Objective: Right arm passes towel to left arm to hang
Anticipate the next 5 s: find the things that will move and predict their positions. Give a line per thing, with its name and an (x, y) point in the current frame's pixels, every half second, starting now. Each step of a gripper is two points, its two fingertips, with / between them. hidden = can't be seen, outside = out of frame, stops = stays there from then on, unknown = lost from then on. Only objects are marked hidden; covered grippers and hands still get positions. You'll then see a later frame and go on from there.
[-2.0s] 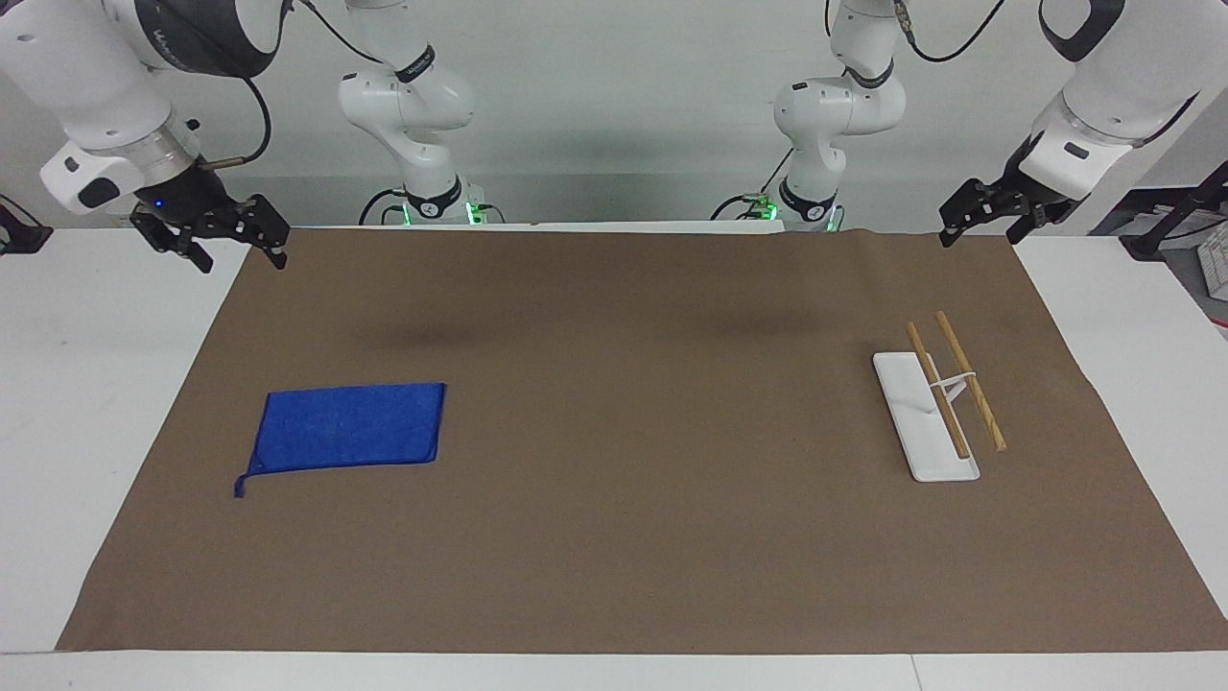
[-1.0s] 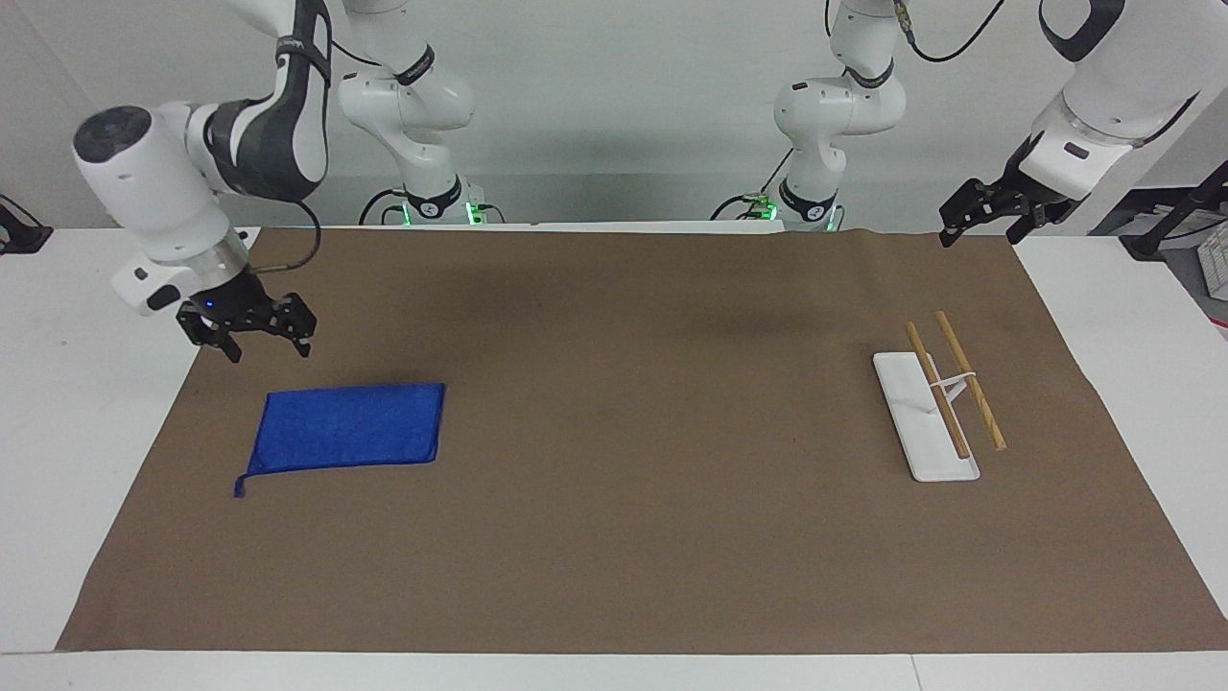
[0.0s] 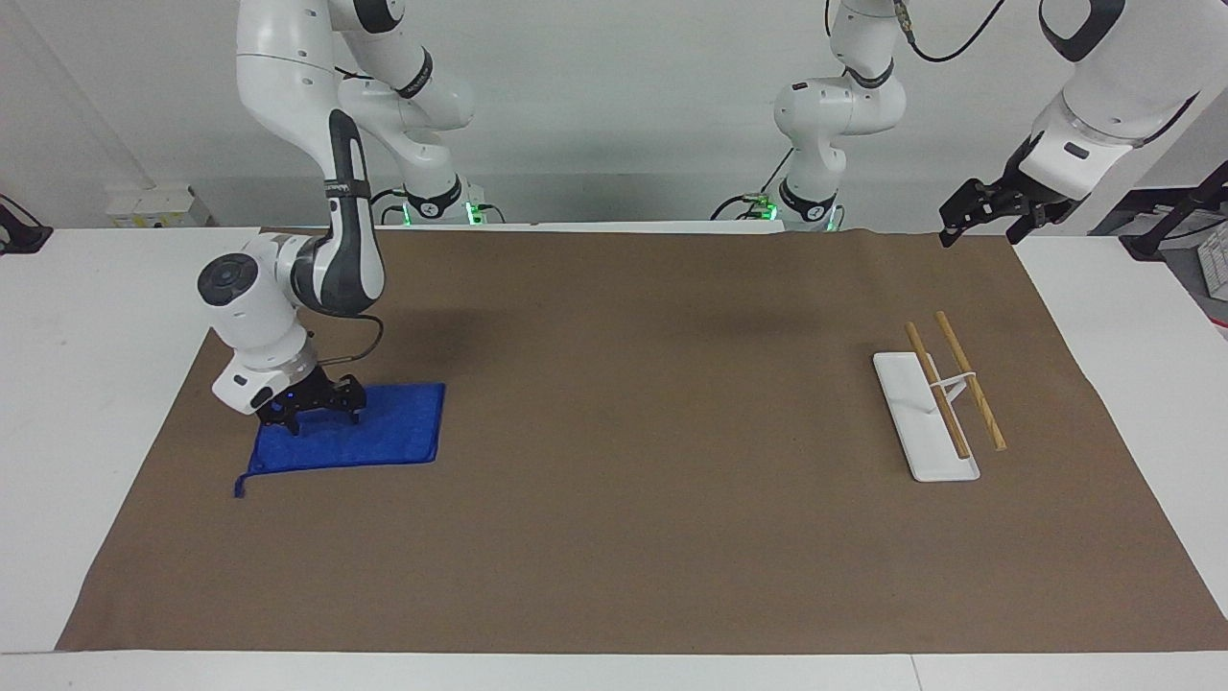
blue towel: (349, 426) (349, 426) (355, 429) (369, 428) (454, 400) (596, 365) (713, 341) (748, 328) stops
robot's left gripper: (948, 241)/(1010, 238) (948, 241)/(1010, 238) (948, 241)/(1010, 238) (948, 241)/(1010, 238) (948, 241)/(1010, 238) (955, 245)/(1013, 235) (909, 316)/(908, 276) (845, 340)/(824, 293) (819, 351)/(800, 309) (801, 353)/(784, 319) (790, 339)/(790, 338)
robot's right gripper: (299, 432)/(354, 422) (306, 431)/(357, 421) (330, 431)/(339, 430) (345, 420)/(348, 420) (451, 380)/(453, 380) (600, 340)/(602, 341) (697, 323)/(699, 324) (742, 310)/(743, 312) stops

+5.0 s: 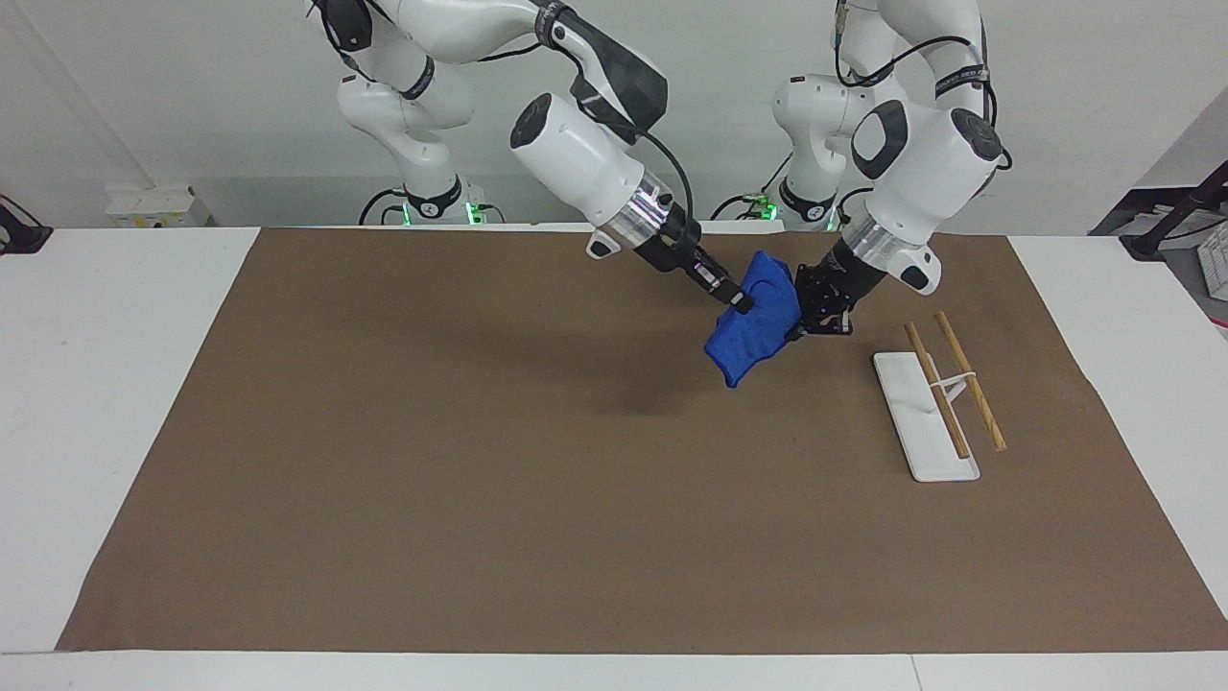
blue towel: (754, 321) (754, 321) (754, 353) (793, 386) (852, 395) (927, 410) (950, 410) (959, 418) (970, 414) stops
robot's left gripper: (790, 339)/(790, 338) (791, 340)/(791, 339) (793, 342)/(793, 341) (826, 359)/(825, 358) (900, 372)/(899, 372) (993, 384)/(992, 383) (1036, 396)/(1036, 395) (1042, 400)/(1042, 399) (1053, 386)/(1053, 386) stops
robot's right gripper: (747, 308)/(748, 309) (747, 308)/(749, 309) (739, 298)/(754, 315) (661, 342)/(703, 346) (464, 376)/(516, 364) (291, 352)/(355, 348) (235, 313)/(302, 313) (225, 274)/(290, 273) (224, 266)/(290, 265) stops

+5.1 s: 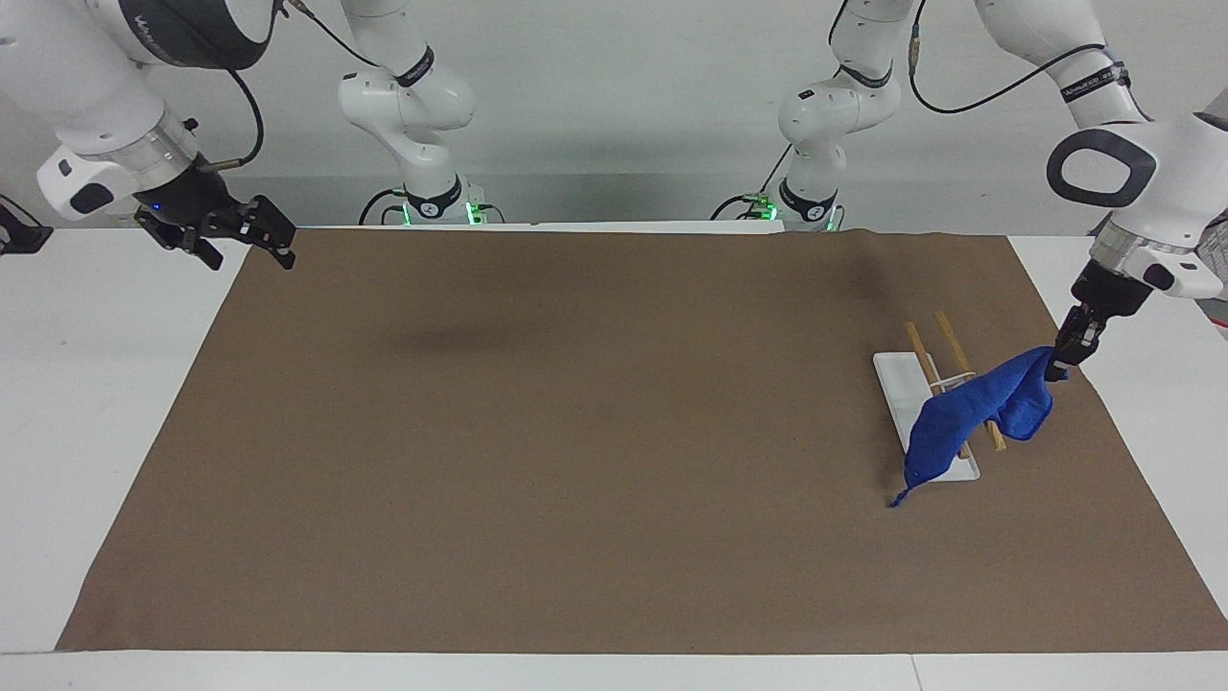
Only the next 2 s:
robot's left gripper: (1051, 377)/(1051, 376) (1051, 372)/(1052, 369) (1065, 365)/(1077, 340) (1033, 329)/(1063, 304) (955, 255)/(1013, 243)
robot's right gripper: (220, 264)/(287, 263) (220, 265)/(287, 264) (215, 264)/(283, 264) (203, 268)/(274, 265) (197, 276)/(269, 276)

